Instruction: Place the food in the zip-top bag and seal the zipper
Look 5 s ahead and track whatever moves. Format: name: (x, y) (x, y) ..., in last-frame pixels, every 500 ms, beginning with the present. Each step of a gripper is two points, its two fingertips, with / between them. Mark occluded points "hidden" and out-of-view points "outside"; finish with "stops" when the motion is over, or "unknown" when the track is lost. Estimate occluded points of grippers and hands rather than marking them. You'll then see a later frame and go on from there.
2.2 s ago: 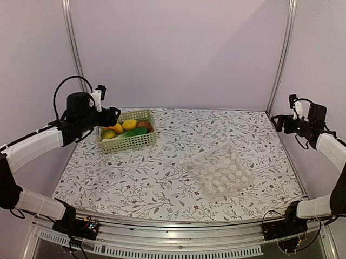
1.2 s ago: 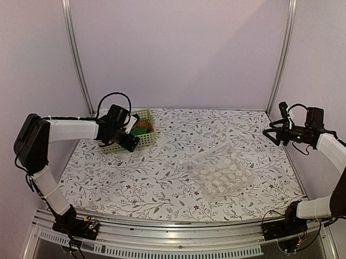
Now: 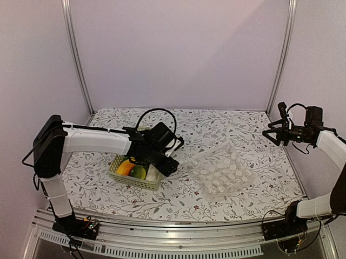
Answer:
light green perforated basket: (141, 160) (150, 163) stops
clear dotted zip-top bag: (219, 171) (219, 171) (219, 171) (219, 171) (222, 173) (223, 157) (224, 129) (232, 139) (239, 139) (242, 140) (243, 141)
round yellow-green citrus fruit: (138, 173) (149, 179) (149, 179) (149, 179) (149, 179) (149, 179) (149, 179) hidden hidden hidden hidden
orange-yellow mango: (125, 167) (136, 174) (136, 174) (136, 174) (136, 174) (136, 174) (136, 174) hidden hidden hidden hidden
green and white bok choy: (157, 162) (165, 162) stops
dark green cucumber: (146, 163) (154, 167) stops
robot's left gripper: (164, 161)/(176, 171) (174, 156)/(187, 167) (200, 135)/(213, 143) (195, 150)/(206, 157) (202, 158)/(206, 161) (206, 159)/(206, 159) (216, 130)/(216, 130) (242, 150)/(242, 150) (241, 144)/(241, 144) (219, 140)/(232, 142) (230, 134)/(240, 134)
robot's right gripper: (264, 133)/(269, 126) (263, 133)/(269, 126) (263, 134)/(268, 127) (263, 135)/(268, 128) (263, 135)/(268, 128) (263, 133)/(268, 128) (246, 122)/(250, 118) (236, 129)/(240, 126) (235, 135)/(237, 133) (240, 135)/(240, 135) (239, 136)/(239, 136)

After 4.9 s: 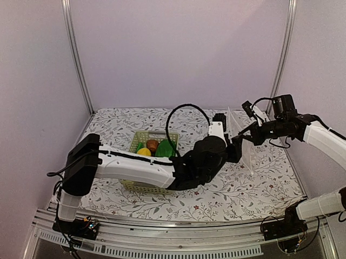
clear dotted zip-top bag: (243, 140) (240, 141) (235, 143) (230, 137) (235, 121) (240, 116) (234, 126) (232, 130) stops
robot's left gripper: (228, 136)/(240, 136) (224, 136)/(224, 136) (220, 141)/(220, 141) (218, 137)/(218, 137) (196, 139)/(219, 138) (156, 146)/(181, 148) (137, 158)/(157, 161) (142, 166)/(158, 169) (146, 174)/(157, 177) (140, 180)/(154, 184) (143, 180)/(154, 184)
robot's right gripper: (239, 135)/(239, 135) (241, 137)/(241, 137) (242, 130)/(246, 127) (238, 139)/(241, 136) (247, 120)/(247, 120) (248, 116)/(248, 116) (244, 124)/(244, 123) (240, 128)/(240, 128) stops

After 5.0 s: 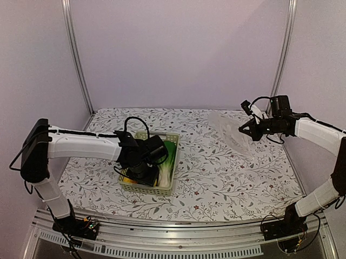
clear dotted zip-top bag: (231, 133) (231, 133) (232, 132) (233, 132) (235, 133) (237, 132) (239, 128) (238, 130) (236, 133) (236, 135) (236, 137)
round yellow-green citrus fruit: (148, 180) (170, 156) (221, 134) (234, 130) (237, 139) (238, 147) (239, 148) (239, 145) stops
robot's left gripper: (143, 180)/(153, 183) (152, 155)/(163, 159) (219, 131)/(230, 135) (232, 130)/(242, 135) (222, 127)/(239, 134) (218, 121)/(237, 129) (190, 122)/(212, 131) (153, 148)/(171, 153) (135, 149)/(151, 152) (137, 154)/(151, 157) (140, 154)/(150, 157)
robot's right gripper: (240, 129)/(240, 129) (239, 129)/(239, 129) (237, 125)/(237, 125) (238, 128)/(238, 128) (240, 122)/(240, 122) (239, 124)/(239, 124) (252, 112)/(252, 112) (251, 111)/(251, 111) (243, 124)/(243, 124) (243, 128)/(243, 128) (243, 128)/(243, 128)

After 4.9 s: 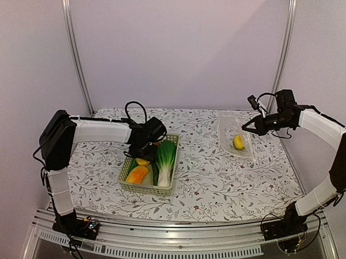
clear dotted zip-top bag: (236, 137) (236, 137) (235, 138) (235, 139) (235, 140) (235, 140) (236, 141) (237, 139) (241, 140) (243, 144) (238, 147)
round yellow-green citrus fruit: (239, 142) (239, 142) (239, 142) (239, 142) (239, 142) (238, 142) (238, 142) (240, 144) hidden (239, 154) (245, 165)
yellow lemon: (143, 159) (139, 159) (140, 160) (140, 161) (140, 161) (140, 161) (156, 151) (217, 148) (250, 147) (238, 138) (231, 157)
robot's left gripper: (140, 154)/(150, 157) (138, 154)/(146, 157) (145, 142)/(155, 145) (133, 153)/(150, 160) (133, 156)/(149, 162) (136, 159)/(147, 162) (149, 147)/(161, 152) (215, 143)/(228, 155) (243, 145)/(253, 158) (229, 126)/(240, 137) (222, 119)/(241, 135)

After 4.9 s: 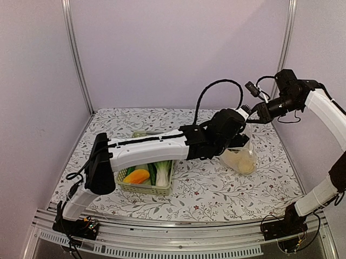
clear dotted zip-top bag: (238, 148) (239, 139) (239, 132) (236, 135) (236, 138) (235, 140) (235, 140) (239, 139) (239, 145) (240, 146) (242, 149)
round yellow-green citrus fruit: (245, 165) (241, 162) (242, 150) (241, 149) (241, 150) (241, 151) (241, 151) (243, 158) (243, 166) stops
yellow lemon: (231, 158) (230, 154) (233, 140) (231, 139) (230, 142) (229, 143) (229, 143) (233, 147) (232, 155) (232, 155) hidden
orange-yellow mango: (136, 177) (136, 177) (136, 177) (136, 177) (136, 177) (135, 178) (135, 176) (149, 151) (207, 143) (244, 138) hidden
robot's left gripper: (223, 120)/(242, 136) (223, 108)/(248, 127) (186, 142)/(206, 153) (143, 155)/(158, 162) (134, 167)/(147, 176) (133, 172)/(144, 183) (135, 171)/(143, 180) (147, 143)/(157, 152) (206, 135)/(216, 146) (244, 130)/(253, 143) (240, 131)/(249, 146)
robot's right gripper: (244, 121)/(244, 121) (246, 119)/(246, 119) (250, 111)/(250, 111) (246, 124)/(246, 124) (246, 125)/(246, 125) (246, 127)/(246, 127) (246, 127)/(246, 127) (249, 121)/(249, 121) (247, 127)/(247, 127) (248, 127)/(248, 127) (249, 130)/(249, 130)

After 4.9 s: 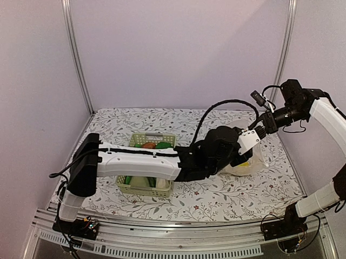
clear dotted zip-top bag: (242, 149) (239, 149) (239, 151) (243, 146) (246, 141) (246, 146) (245, 152) (245, 152) (245, 152) (244, 152) (245, 158)
round yellow-green citrus fruit: (243, 168) (243, 167) (245, 173) (248, 169) (252, 158) (252, 159) (251, 160) (251, 160) (251, 160) (251, 160) (243, 169)
yellow lemon: hidden hidden (234, 163) (236, 157) (242, 147) (241, 150) (240, 152) (240, 153) (239, 153) (239, 153) hidden
orange-yellow mango: hidden hidden (235, 174) (236, 166) (241, 154) (241, 159) (242, 164) (242, 164) (241, 164) (241, 164) (237, 173)
green and white bok choy: (163, 164) (163, 164) (163, 164) (163, 164) (163, 164) (163, 164) (163, 164) (162, 164) (156, 155) (175, 141) (232, 143)
robot's left gripper: (242, 131)/(250, 145) (232, 120)/(245, 140) (234, 114)/(256, 139) (204, 151)/(223, 169) (164, 150)/(187, 159) (134, 147)/(153, 150) (145, 146)/(162, 148) (156, 156)/(164, 157) (159, 142)/(160, 142) (180, 119)/(181, 119) (237, 127)/(238, 128)
robot's right gripper: (248, 130)/(248, 130) (249, 129)/(249, 129) (247, 130)/(247, 130) (253, 123)/(253, 123) (256, 121)/(256, 121) (255, 127)/(255, 127) (255, 129)/(255, 129) (255, 129)/(255, 129) (254, 130)/(254, 130) (251, 130)/(251, 130) (248, 133)/(248, 133)

